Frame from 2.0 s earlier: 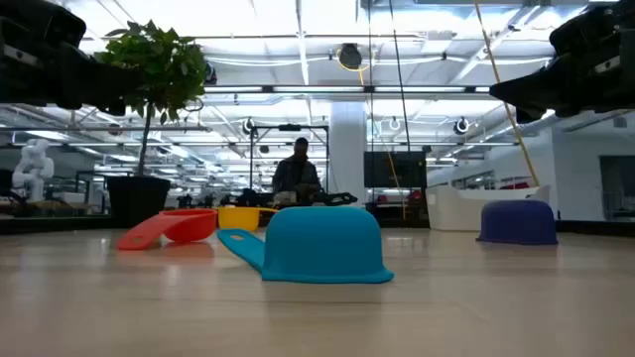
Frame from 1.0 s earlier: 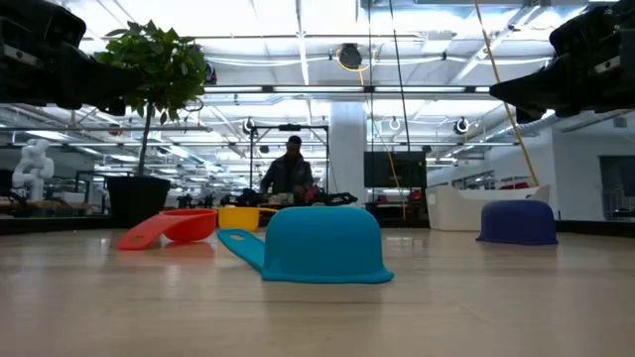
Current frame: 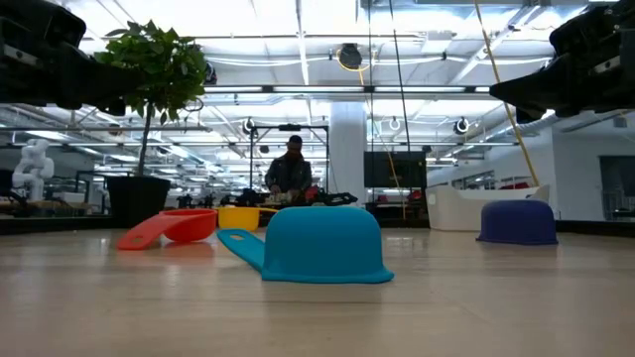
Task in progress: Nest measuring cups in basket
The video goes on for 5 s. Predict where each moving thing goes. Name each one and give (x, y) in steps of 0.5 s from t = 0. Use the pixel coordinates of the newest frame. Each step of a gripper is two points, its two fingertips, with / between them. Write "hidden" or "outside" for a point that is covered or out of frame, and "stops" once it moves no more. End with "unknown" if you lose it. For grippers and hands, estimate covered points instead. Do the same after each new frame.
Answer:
robot's left gripper: (142, 79)/(142, 79) (142, 80)/(142, 79) (142, 80)/(142, 79) (142, 80)/(142, 79) (142, 80)/(142, 79) (142, 80)/(142, 79) (142, 80)/(142, 79) (142, 80)/(142, 79) (142, 80)/(142, 80) (142, 80)/(142, 79) (143, 64)/(143, 64)

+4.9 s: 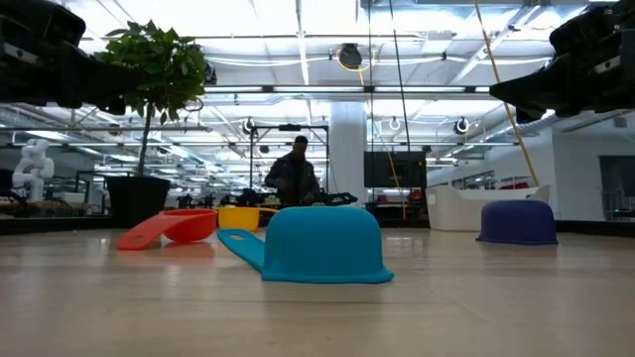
orange measuring cup: hidden hidden hidden hidden hidden hidden (3, 253) (2, 239) (2, 231) (6, 224) (20, 212)
robot's left gripper: (143, 74)/(143, 74) (139, 67)/(138, 67) (128, 54)/(127, 54) outside outside outside outside outside outside outside outside
robot's right gripper: (498, 94)/(498, 94) (498, 94)/(498, 94) (498, 92)/(498, 92) (497, 66)/(497, 66) (498, 61)/(498, 61) stops

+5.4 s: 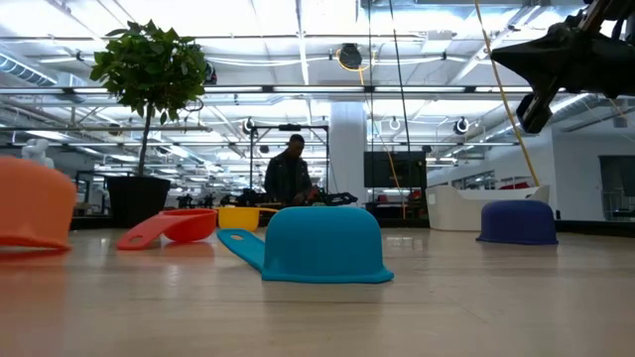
orange measuring cup: (32, 203) (162, 22) hidden hidden (369, 54) (391, 100) (413, 146) (456, 154) (494, 158) (488, 191) (438, 204)
robot's left gripper: outside outside outside outside (300, 29)/(300, 28) (323, 98)/(323, 97) (358, 108)/(358, 107) (368, 113)/(368, 112) (403, 116)/(403, 111) (401, 140)/(401, 132) (368, 191)/(373, 171)
robot's right gripper: (498, 60)/(498, 60) (496, 59)/(496, 59) (501, 30)/(501, 30) outside outside outside outside outside stops

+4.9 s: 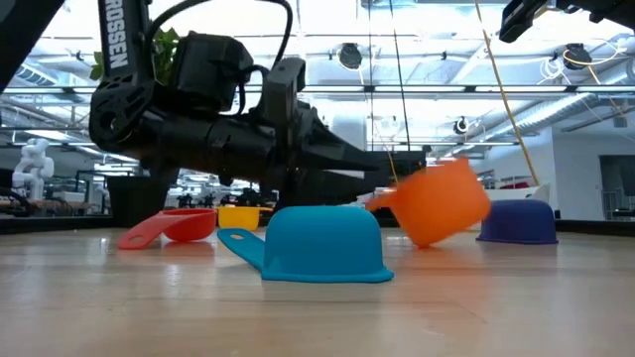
orange measuring cup: (437, 202) (442, 212) stops
teal measuring cup: (316, 246) (316, 246) (303, 246) (283, 245) (263, 245) (249, 245) stops
robot's left gripper: (373, 186)/(377, 166) (369, 150)/(371, 124) (360, 101)/(373, 91) (386, 170)/(427, 194) (363, 196)/(408, 228) (346, 147)/(391, 159) (378, 191)/(431, 219) (344, 192)/(384, 224) (366, 192)/(412, 212) (377, 210)/(412, 222) (381, 217)/(393, 223)

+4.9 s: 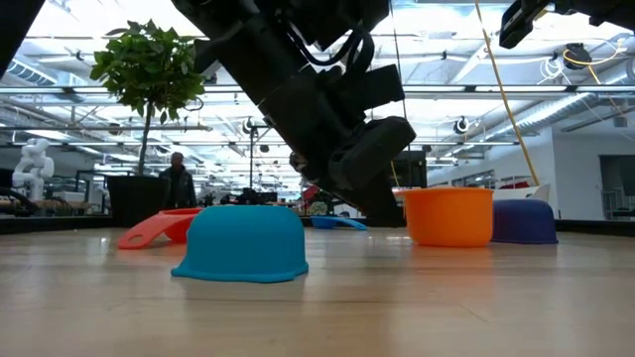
orange measuring cup: (446, 215) (434, 213) (400, 211) (374, 215) stops
robot's left gripper: (383, 214)/(398, 221) (362, 206)/(372, 213) (327, 205)/(331, 214) (292, 214)/(292, 228) (265, 198)/(265, 210) (239, 108)/(240, 109) (228, 69)/(231, 60) (295, 2)/outside outside outside (301, 1)/outside

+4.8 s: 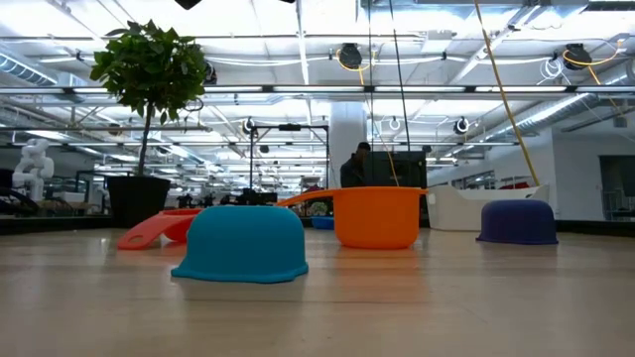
robot's left gripper: outside (304, 1)/outside outside outside outside outside outside outside outside outside outside

